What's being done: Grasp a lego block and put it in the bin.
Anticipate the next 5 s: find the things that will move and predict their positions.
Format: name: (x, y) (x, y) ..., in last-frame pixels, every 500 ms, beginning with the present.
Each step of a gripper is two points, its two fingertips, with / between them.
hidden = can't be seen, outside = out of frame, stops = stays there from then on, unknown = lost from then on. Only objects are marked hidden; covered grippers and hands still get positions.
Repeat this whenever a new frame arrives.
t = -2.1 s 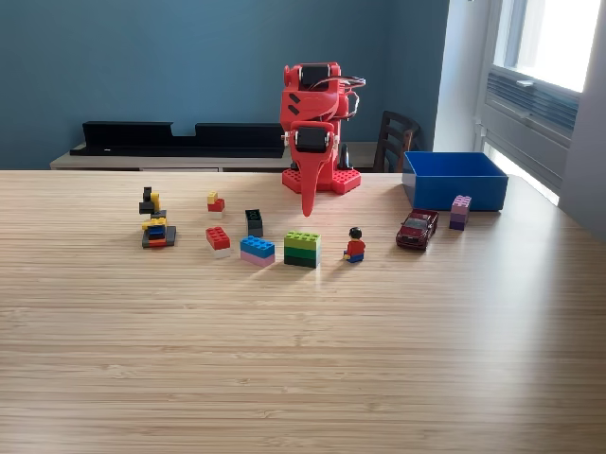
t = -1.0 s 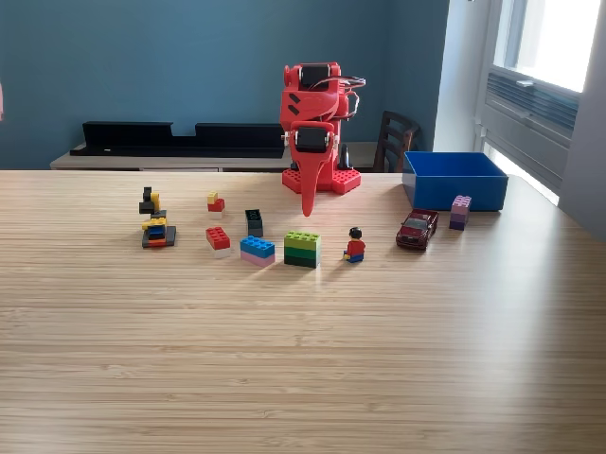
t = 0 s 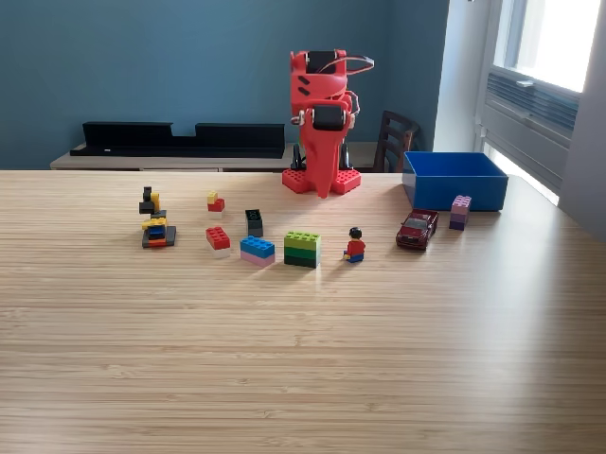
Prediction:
purple lego block stack: (459, 213) (459, 213) (459, 213) (459, 213) (459, 213) (459, 213) (460, 213) (463, 214) (464, 214) (478, 171) (486, 137)
gripper: (323, 201)/(323, 201) (350, 145)/(355, 140) (397, 152)/(421, 155) (432, 166)/(462, 172) (438, 189)/(473, 201) (440, 210)/(468, 219) (448, 217)/(476, 225) (455, 226)/(483, 232) (458, 230)/(466, 232) (461, 192)/(470, 194) (486, 150)/(494, 151)

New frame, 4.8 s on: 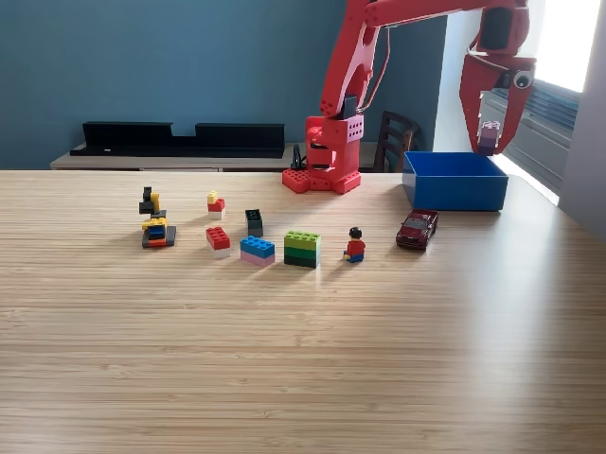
purple lego block stack: (489, 138) (482, 135) (456, 174) hidden hidden hidden hidden hidden hidden hidden hidden
gripper: (479, 155)/(488, 156) (475, 148)/(482, 149) (460, 152)/(479, 156) (464, 151)/(473, 153) (461, 163)/(461, 163) (341, 178)/(341, 178) (316, 178)/(316, 178) (278, 170)/(278, 170) (240, 168)/(240, 168) (187, 159)/(187, 159) (188, 186)/(173, 188)

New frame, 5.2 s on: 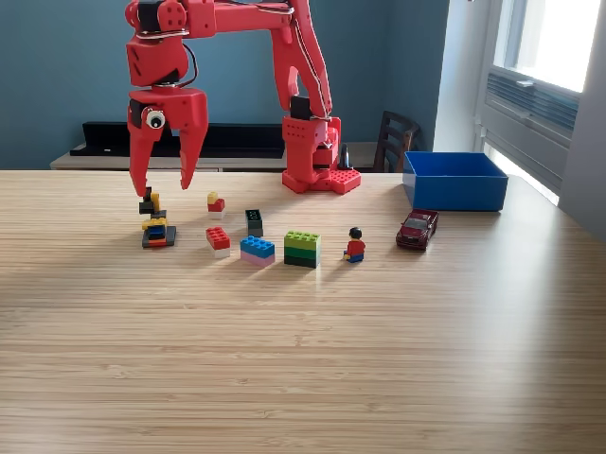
yellow and black lego vehicle: (156, 220) (156, 220) (156, 220) (162, 219) (168, 215) (153, 188) (191, 153) (327, 154) (436, 144) (456, 110) (448, 117)
gripper: (181, 193)/(150, 197) (183, 214)/(155, 219) (173, 218)/(144, 221) (175, 231)/(147, 234) (173, 234)/(158, 235) (151, 213)/(136, 213) (170, 164)/(154, 164) (307, 173)/(302, 177) (427, 157)/(434, 161) (441, 130)/(453, 133) (436, 131)/(449, 134)

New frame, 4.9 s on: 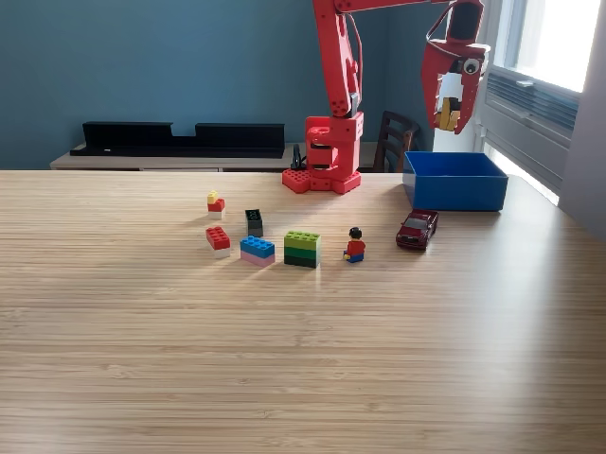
yellow and black lego vehicle: (449, 114) (444, 130) (456, 124) (450, 139) (441, 159) (431, 179) stops
gripper: (436, 131)/(449, 134) (432, 145)/(445, 148) (441, 141)/(454, 143) (448, 155)/(462, 160) (457, 153)/(474, 157) (446, 140)/(446, 140) (343, 107)/(343, 107) (306, 131)/(306, 131) (306, 131)/(306, 131) (309, 133)/(309, 133) (377, 143)/(377, 143)

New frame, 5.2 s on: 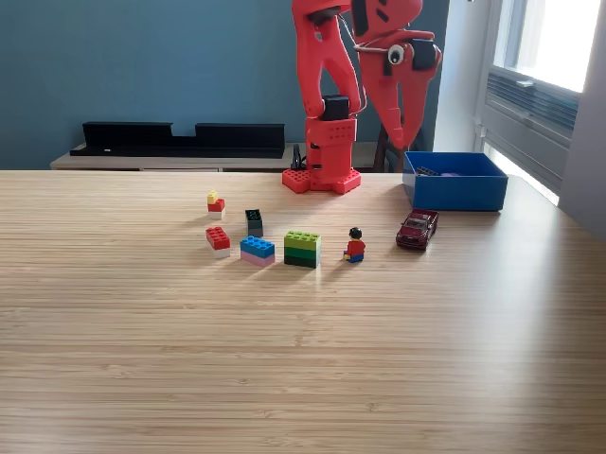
dark red toy car: (418, 230) (418, 230) (418, 230) (418, 225) (418, 214) (438, 187) (473, 148) (473, 137) (452, 156) (456, 176) (464, 179)
gripper: (402, 147)/(403, 147) (395, 205)/(432, 216) (399, 221)/(444, 238) (401, 235)/(437, 249) (411, 237)/(428, 244) (425, 199)/(441, 207) (467, 148)/(484, 151) (457, 145)/(472, 148) (446, 148)/(468, 153) (456, 143)/(458, 144) (415, 164)/(415, 164)

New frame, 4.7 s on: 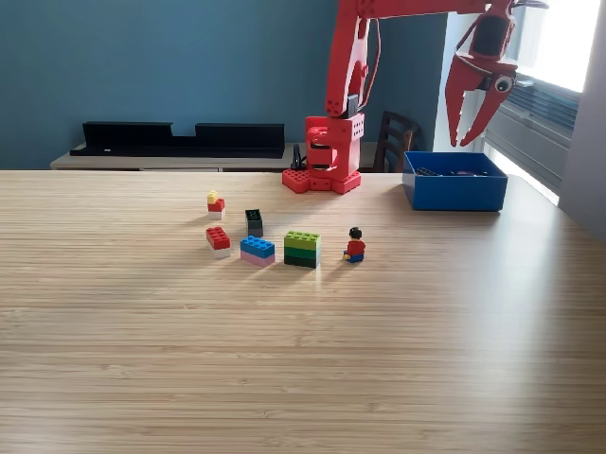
gripper: (458, 147)/(458, 147) (364, 170)/(364, 170) (325, 171)/(325, 171) (316, 171)/(316, 171) (271, 177)/(271, 177) (210, 172)/(210, 172) (203, 180)/(172, 185) (224, 196)/(194, 204) (233, 202)/(204, 211) (234, 192)/(202, 199) (240, 203)/(211, 210)

